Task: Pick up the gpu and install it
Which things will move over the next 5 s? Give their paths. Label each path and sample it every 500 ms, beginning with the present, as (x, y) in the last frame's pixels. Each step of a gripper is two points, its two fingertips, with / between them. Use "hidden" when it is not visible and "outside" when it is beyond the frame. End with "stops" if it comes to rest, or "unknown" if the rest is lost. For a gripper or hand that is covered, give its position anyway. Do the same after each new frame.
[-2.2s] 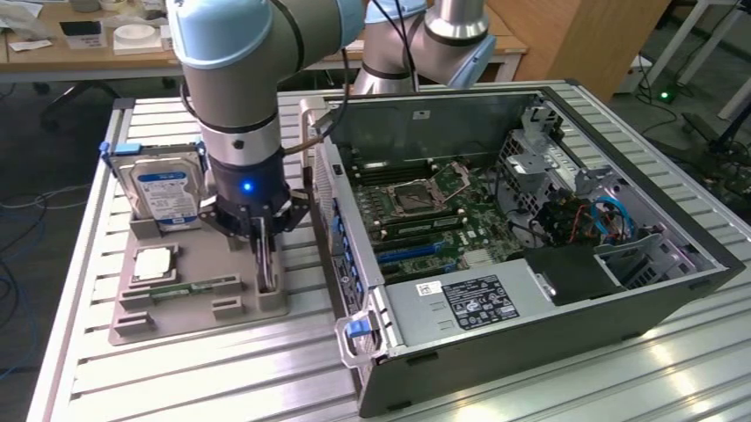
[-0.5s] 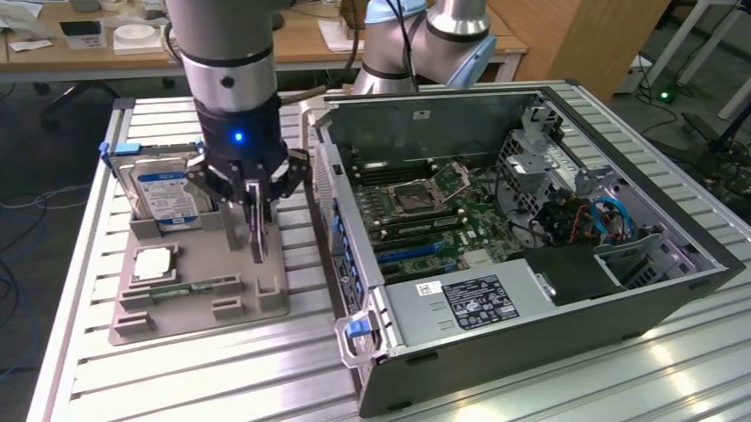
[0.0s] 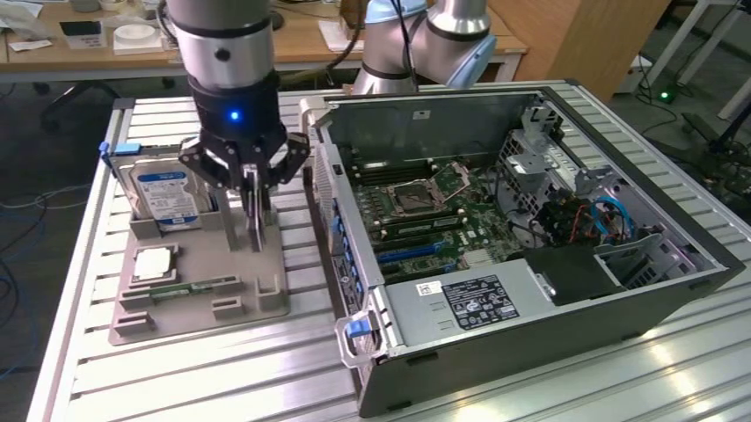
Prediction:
graphics card: (255, 207) (252, 193) (250, 178) (247, 162) (245, 145) (242, 128) (241, 123) (240, 118) (239, 112) stops
gripper: (265, 205)/(250, 206) (263, 192)/(247, 193) (261, 178)/(244, 179) (259, 162)/(242, 163) (257, 146)/(239, 147) (255, 130)/(236, 131) (253, 116)/(234, 117) stops

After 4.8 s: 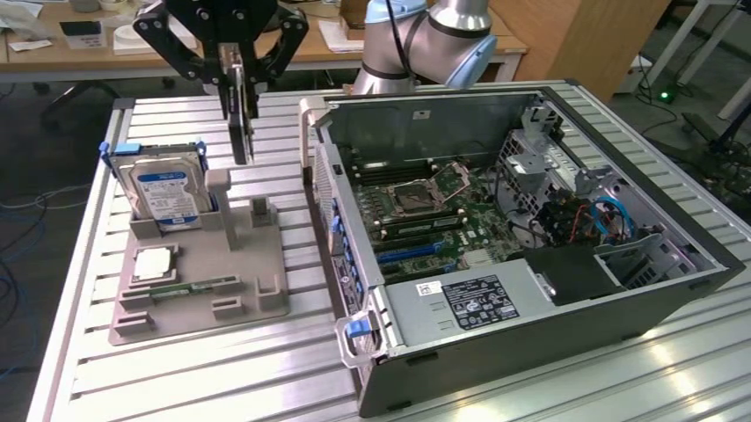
graphics card: (239, 111) (239, 111) (247, 111) (266, 109) (286, 108) (305, 107) (324, 105) (343, 104) (361, 103) (381, 102) (401, 101)
gripper: (251, 114)/(231, 115) (251, 115)/(231, 116) (255, 114)/(235, 115) (270, 113)/(251, 114) (290, 112)/(271, 113) (310, 110)/(291, 111) (331, 109)/(313, 110) (349, 108)/(331, 108) (364, 107)/(347, 107) (381, 106)/(365, 106) (400, 104)/(384, 105)

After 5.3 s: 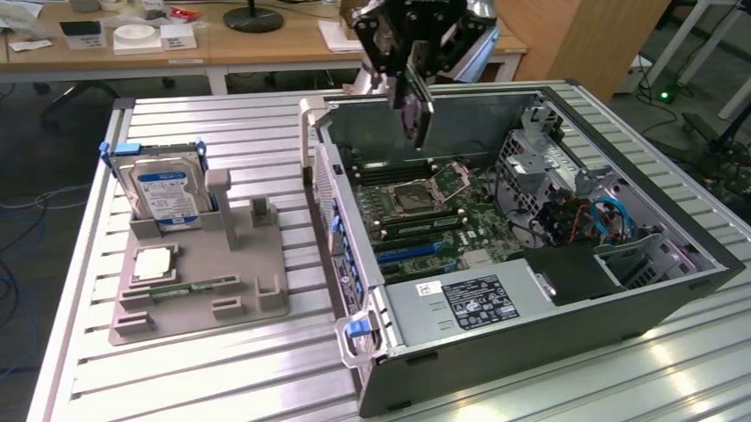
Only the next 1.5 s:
graphics card: (413, 100) (434, 99) (452, 98) (469, 97)
gripper: (412, 104)/(396, 104) (431, 102)/(415, 103) (449, 101)/(434, 102) (466, 100)/(452, 101)

